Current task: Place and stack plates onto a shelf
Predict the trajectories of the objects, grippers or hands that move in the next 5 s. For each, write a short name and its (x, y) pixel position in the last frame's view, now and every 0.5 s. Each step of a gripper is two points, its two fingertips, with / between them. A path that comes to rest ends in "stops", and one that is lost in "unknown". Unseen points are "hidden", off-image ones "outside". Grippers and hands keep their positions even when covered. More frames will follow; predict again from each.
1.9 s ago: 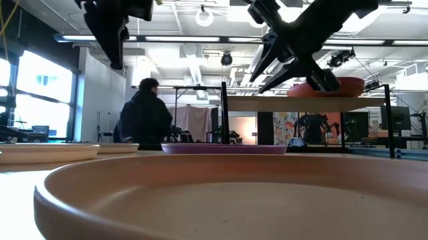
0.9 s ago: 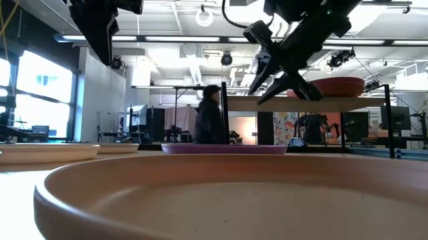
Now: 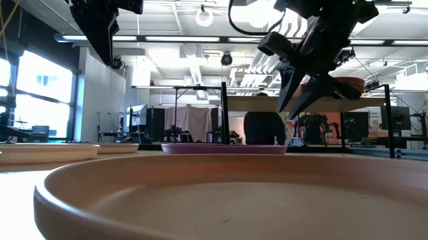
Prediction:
purple plate: (224, 149) (224, 149) (224, 149) (224, 142) (226, 121) (238, 52) (268, 27) (291, 17) (306, 12) (316, 23) (318, 57)
robot's left gripper: (112, 65)/(110, 64) (115, 64)/(113, 63) (117, 64)/(115, 62) (117, 64)/(115, 62) (117, 64)/(115, 62) (122, 65)/(121, 64) (142, 68)/(143, 67) (169, 66)/(172, 65) (176, 65)/(180, 64) stops
robot's right gripper: (278, 115)/(286, 119) (276, 137)/(284, 142) (273, 155)/(282, 159) (279, 157)/(279, 157) (277, 122)/(277, 122) (277, 66)/(277, 66) (301, 37)/(301, 37) (322, 28)/(322, 28) (328, 10)/(328, 10) (346, 20)/(346, 20) (347, 52)/(347, 52)

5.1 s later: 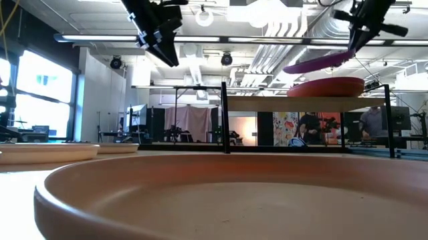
purple plate: (318, 63) (320, 78) (322, 82) stops
robot's left gripper: (174, 66)/(178, 66) (173, 67)/(177, 66) (173, 67)/(177, 66) (173, 67)/(177, 66) (173, 67)/(177, 66) (168, 71)/(171, 70) (161, 72)/(164, 69) (159, 59)/(161, 54) (158, 31)/(158, 21) (164, 6)/outside (170, 13)/outside
robot's right gripper: (348, 57)/(348, 57) (350, 75)/(350, 75) (354, 80)/(354, 80) (356, 80)/(361, 82) (353, 74)/(360, 77) (351, 44)/(356, 46) (347, 27)/(352, 30) (346, 19)/(351, 24) outside/(359, 5) outside outside

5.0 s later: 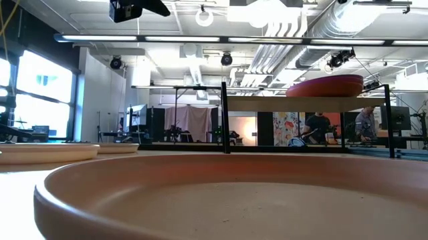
robot's right gripper: outside outside outside (388, 13)/(378, 23) outside/(414, 60) outside outside outside outside outside (404, 71)/(404, 71)

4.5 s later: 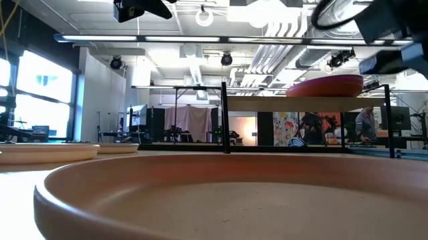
off-white plate: hidden hidden (330, 48) (300, 45) (284, 39) (291, 46) (302, 55) (314, 67) (323, 74) (326, 78) (324, 79)
robot's left gripper: (172, 16)/(175, 3) (172, 16)/(175, 3) (172, 16)/(175, 3) (166, 24)/(169, 13) (178, 44)/(180, 40) (176, 61)/(178, 61) (168, 70)/(170, 71) (162, 74)/(164, 75) stops
robot's right gripper: outside (404, 71)/(404, 71) (344, 47)/(344, 47) (324, 45)/(324, 45) (314, 42)/(314, 42) (319, 46)/(319, 46) (331, 54)/(331, 54) (348, 65)/(348, 65) (360, 69)/(360, 69) (359, 74)/(359, 74) (356, 74)/(356, 74)

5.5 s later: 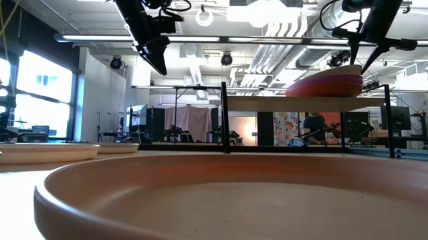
beige plate: (105, 148) (105, 148) (105, 148) (105, 148) (105, 148) (105, 148) (105, 148) (105, 148) (109, 148) (118, 143) (138, 111)
robot's left gripper: (163, 73)/(166, 75) (163, 73)/(166, 75) (158, 76)/(161, 77) (140, 87)/(143, 87) (133, 105)/(137, 105) (132, 126)/(135, 127) (127, 138)/(131, 140) (127, 147)/(131, 149) (127, 151)/(129, 152) (123, 147)/(123, 148) (141, 106)/(141, 106)
robot's right gripper: (350, 72)/(359, 74) (353, 72)/(363, 75) (341, 64)/(351, 68) (320, 39)/(327, 46) (296, 17)/(300, 26) (296, 22)/(300, 30) (294, 25)/(299, 33) stops

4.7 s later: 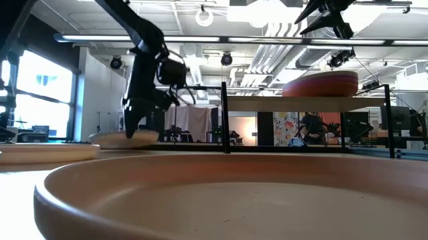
beige plate: (124, 139) (147, 92) (170, 44) (180, 26) (182, 27) (179, 41) (183, 56) (191, 62) (197, 59) (204, 53) (207, 52)
robot's left gripper: (129, 137)/(129, 137) (151, 81)/(151, 81) (174, 34)/(174, 34) (184, 24)/(184, 24) (181, 28)/(181, 29) (168, 46)/(168, 46) (165, 63)/(165, 63) (168, 71)/(168, 71) (179, 65)/(179, 65) (181, 63)/(181, 63) (184, 61)/(183, 62)
robot's right gripper: (294, 25)/(299, 33) (294, 26)/(299, 34) (279, 6)/(282, 15) outside outside (238, 2)/(242, 9) (225, 25)/(229, 31) (218, 41)/(223, 47) (222, 46)/(227, 51) (225, 50)/(226, 50) (228, 52)/(228, 52)

